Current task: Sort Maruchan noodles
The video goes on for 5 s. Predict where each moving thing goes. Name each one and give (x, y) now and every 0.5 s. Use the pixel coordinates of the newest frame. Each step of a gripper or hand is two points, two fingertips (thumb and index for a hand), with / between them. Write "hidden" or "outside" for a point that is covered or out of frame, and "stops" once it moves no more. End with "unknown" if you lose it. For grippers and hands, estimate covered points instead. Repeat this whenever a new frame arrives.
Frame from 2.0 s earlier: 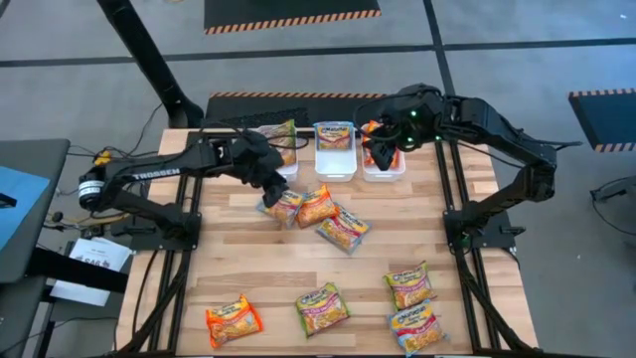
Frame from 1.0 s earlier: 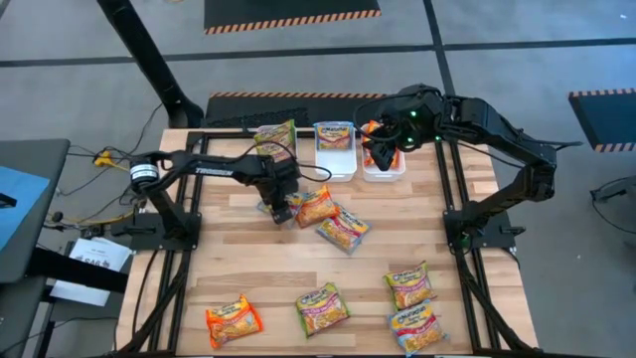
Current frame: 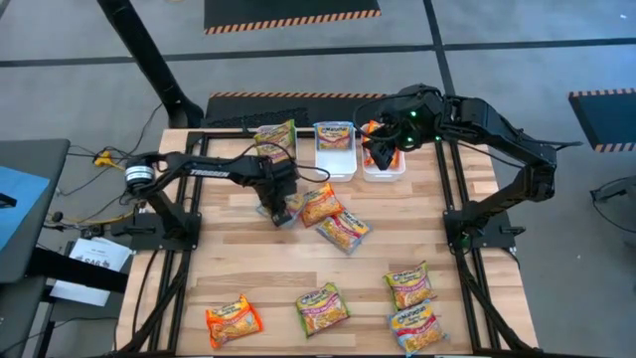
blue ramen packet: (281, 209) (284, 214) (284, 215) (284, 215) (284, 215) (284, 215) (285, 215) (285, 215) (286, 215) (289, 216) (291, 219)
robot's left gripper: (282, 213)/(283, 213) (283, 205)/(283, 205) (266, 207)/(268, 211) (263, 211)/(266, 214) (269, 220)/(271, 221) (266, 208)/(269, 210) (268, 213)/(270, 214) (266, 211)/(269, 212) (269, 209)/(271, 210) (273, 214)/(276, 214) (278, 212)/(278, 212)
robot's right gripper: (362, 145)/(368, 136) (361, 145)/(368, 137) (356, 154)/(363, 146) (343, 172)/(350, 163) (340, 174)/(347, 165) stops

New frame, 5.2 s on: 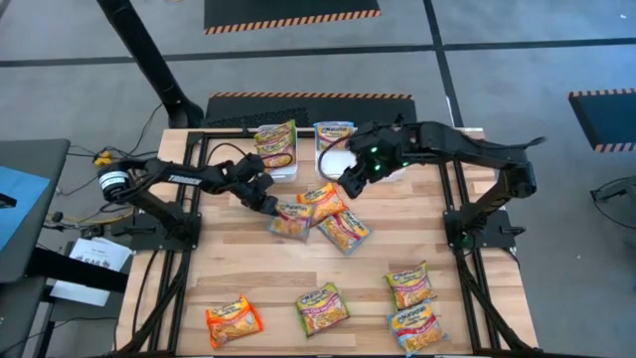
blue ramen packet: (291, 221) (293, 222) (293, 223) (292, 224) (292, 225) (292, 226) (292, 226) (292, 226) (297, 211) (304, 193) (328, 153)
robot's left gripper: (279, 214)/(279, 214) (280, 216)/(280, 216) (279, 217)/(279, 217) (279, 220)/(279, 220) (279, 220)/(279, 220) (280, 220)/(280, 220) (281, 219)/(281, 219) (282, 217)/(282, 217) (280, 200)/(280, 200) (276, 187)/(276, 187) (275, 179)/(275, 179)
robot's right gripper: (337, 184)/(344, 177) (315, 211)/(321, 203) (309, 212)/(311, 202) (308, 212)/(309, 201) (306, 217)/(306, 207) (303, 219)/(304, 209) (304, 223)/(305, 214) (304, 217)/(304, 217) (303, 207)/(303, 207) (317, 180)/(317, 180) (338, 139)/(338, 138)

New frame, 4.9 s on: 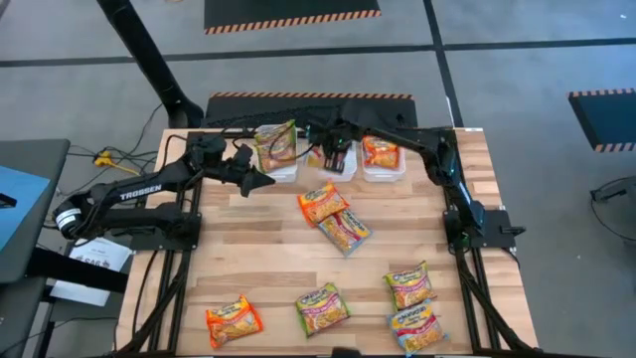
blue ramen packet: (326, 157) (335, 135) (334, 137) (334, 138) (334, 139) (335, 143) stops
human hand: outside (369, 356)/(376, 340) (366, 354)/(371, 336) (365, 350)/(370, 330) (360, 350)/(366, 332) (353, 354)/(359, 340) (348, 355)/(354, 338) (348, 356)/(354, 340) (354, 356)/(361, 346) outside outside
robot's right gripper: (335, 147)/(335, 147) (344, 122)/(344, 122) (342, 128)/(342, 128) (342, 129)/(342, 128) (342, 127)/(342, 122) (328, 140)/(330, 134) (319, 141)/(321, 135) (320, 145)/(322, 140) (323, 135)/(326, 129) (345, 162)/(348, 156) (385, 199)/(389, 192)

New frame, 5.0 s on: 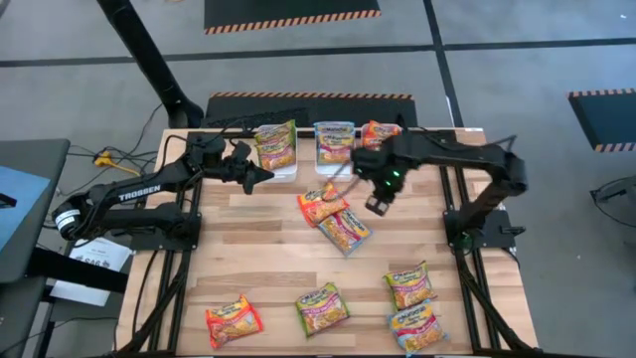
green ramen packet: (409, 286) (409, 286) (409, 286) (409, 286) (409, 286) (409, 286) (411, 287) (411, 288) (414, 288) (407, 282) (390, 270)
robot's left gripper: (274, 175)/(274, 175) (274, 175)/(274, 175) (273, 178)/(273, 178) (278, 191)/(278, 191) (285, 210)/(285, 210) (285, 220)/(285, 220) (285, 225)/(285, 226) (286, 217)/(287, 221) stops
robot's right gripper: (385, 199)/(389, 192) (405, 228)/(409, 223) (399, 246)/(402, 241) (388, 255)/(389, 247) (405, 268)/(404, 256) (410, 274)/(407, 260) (415, 278)/(412, 264) (414, 286)/(411, 271) (414, 286)/(412, 273) (410, 275)/(410, 275) (392, 262)/(392, 262)

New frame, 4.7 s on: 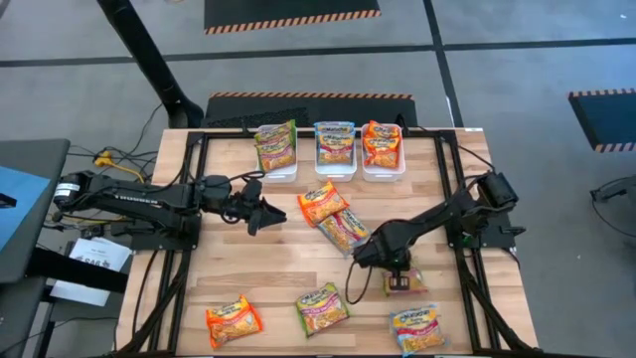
green ramen packet: (403, 279) (380, 261) (352, 234) (336, 210) (328, 201) (328, 201) (328, 195) (323, 173) (317, 151) (309, 129) (290, 131)
robot's left gripper: (286, 215)/(287, 219) (284, 204)/(288, 210) (286, 200)/(289, 207) (288, 188)/(290, 193) (298, 189)/(300, 195) (318, 196)/(319, 203) (329, 201)/(329, 206) (327, 202)/(326, 206) (317, 168)/(318, 169) (305, 128)/(306, 130) (275, 122)/(279, 124)
robot's right gripper: (402, 268)/(402, 268) (389, 253)/(389, 252) (363, 230)/(363, 230) (347, 207)/(348, 206) (338, 199)/(338, 199) (338, 198)/(338, 198) (340, 197)/(340, 197) (337, 197)/(339, 193) (337, 151)/(339, 146) (356, 107)/(358, 101) (364, 95)/(367, 90)

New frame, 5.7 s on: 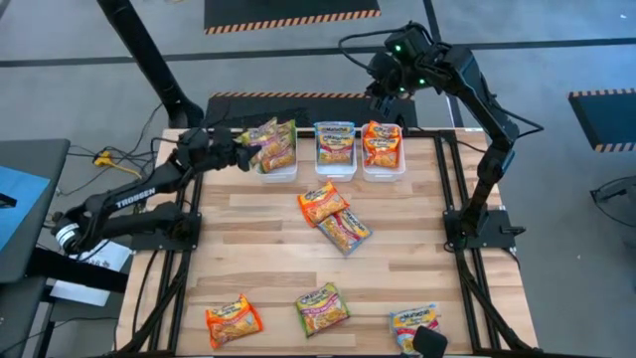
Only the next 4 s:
green ramen packet: (262, 142) (270, 148) (274, 152) (277, 159) stops
robot's left gripper: (257, 145)/(261, 147) (263, 148)/(267, 149) (270, 149)/(274, 150) (268, 151)/(275, 153) (272, 135)/(277, 137) (283, 118)/(282, 121) (277, 126)/(273, 132) (273, 149)/(267, 156) (275, 164)/(267, 172)
robot's right gripper: (364, 95)/(367, 89) (364, 95)/(367, 89) (364, 95)/(367, 90) (365, 95)/(367, 89) (365, 95)/(367, 90) (369, 105)/(372, 99) (362, 137)/(371, 127) (356, 183)/(364, 173) (339, 206)/(345, 197)

